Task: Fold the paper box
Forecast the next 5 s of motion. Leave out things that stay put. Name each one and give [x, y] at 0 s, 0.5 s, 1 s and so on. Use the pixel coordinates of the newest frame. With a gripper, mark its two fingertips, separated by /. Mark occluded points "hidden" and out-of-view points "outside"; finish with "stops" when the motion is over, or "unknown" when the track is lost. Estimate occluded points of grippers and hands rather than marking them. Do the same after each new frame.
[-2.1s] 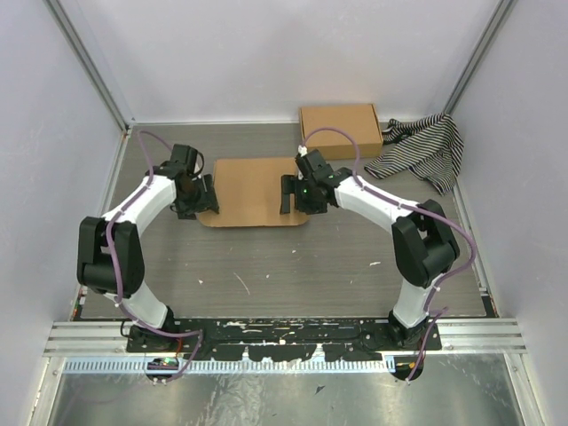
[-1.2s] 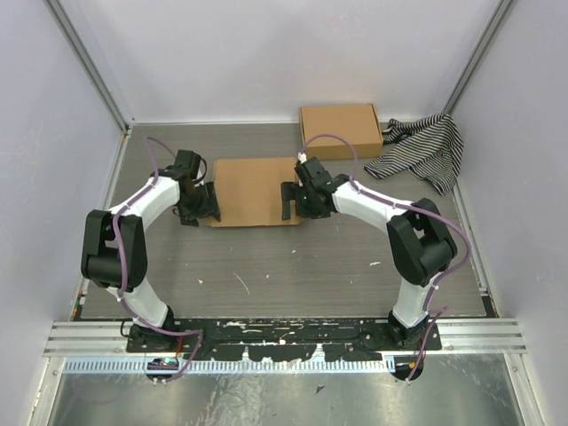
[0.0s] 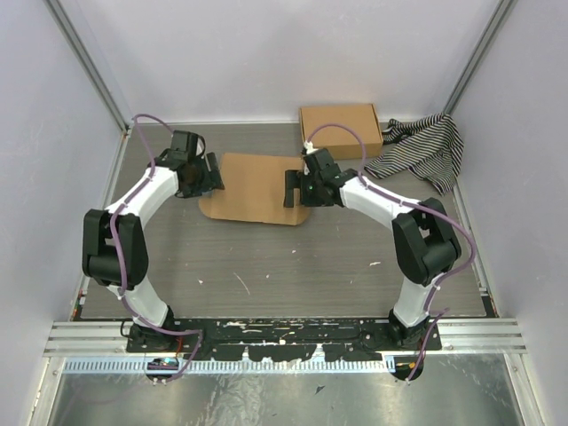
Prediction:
brown cardboard box: [257, 190] [257, 190] [257, 190] [257, 190] [259, 199] stops
robot's left gripper: [202, 193]/[222, 187] [193, 187]/[213, 180] [184, 198]/[210, 188] [194, 192]/[218, 181] [210, 214]/[228, 202] [199, 218]/[217, 207] [209, 234]/[228, 225] [207, 234]/[227, 227] [207, 230]/[227, 225] [215, 225]/[233, 221] [218, 231]/[231, 227]
robot's right gripper: [286, 205]/[312, 204] [306, 190]/[335, 190] [310, 215]/[338, 216] [293, 209]/[319, 209] [295, 216]/[320, 213] [299, 222]/[325, 219] [291, 230]/[316, 225] [291, 230]/[315, 224] [287, 229]/[311, 223] [286, 231]/[308, 226] [289, 231]/[308, 226]

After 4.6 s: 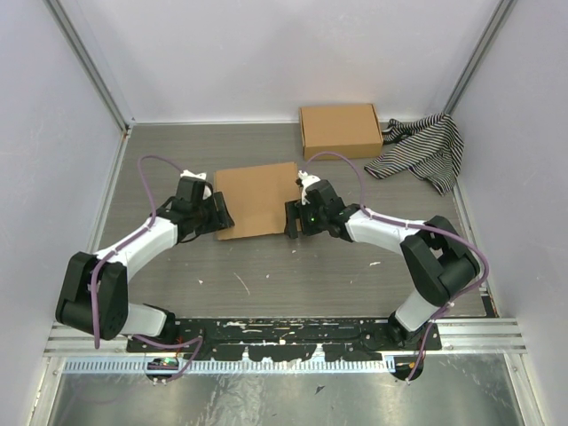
brown cardboard box: [257, 201] [257, 202] [259, 204] [259, 205] [258, 207] [258, 206] [258, 206] [270, 194] [275, 186] [272, 191] [269, 192]
robot's left gripper: [217, 227]/[233, 222] [218, 231]/[231, 228] [221, 234]/[233, 231] [221, 236]/[233, 233] [220, 237]/[232, 234] [215, 234]/[224, 232] [233, 193]/[241, 191] [256, 197]/[261, 196] [262, 193]/[265, 193] [253, 206]/[264, 206] [210, 223]/[232, 220]
robot's right gripper: [286, 232]/[306, 226] [289, 230]/[308, 225] [291, 233]/[310, 228] [291, 232]/[310, 227] [290, 234]/[309, 229] [295, 241]/[312, 236] [300, 235]/[300, 235] [290, 223]/[290, 223] [267, 215]/[267, 215] [272, 218]/[272, 218] [299, 179]/[317, 178]

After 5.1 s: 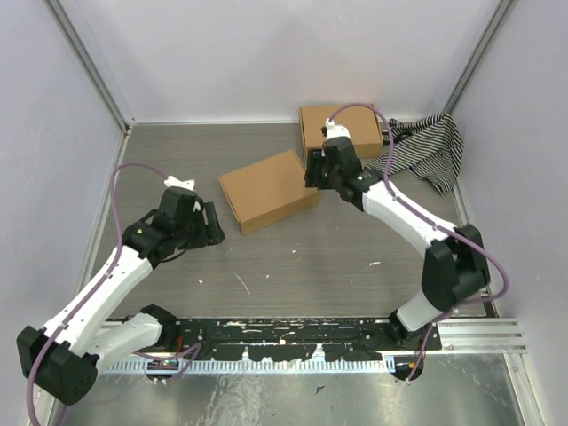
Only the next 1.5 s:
brown cardboard box: [269, 192] [262, 197] [257, 201] [254, 203]
robot's left gripper: [201, 238]/[223, 234] [187, 246]/[209, 241] [189, 247]/[211, 242] [185, 245]/[215, 239]
robot's right gripper: [307, 177]/[325, 176] [317, 184]/[327, 185] [302, 206]/[311, 205] [316, 195]/[346, 193]

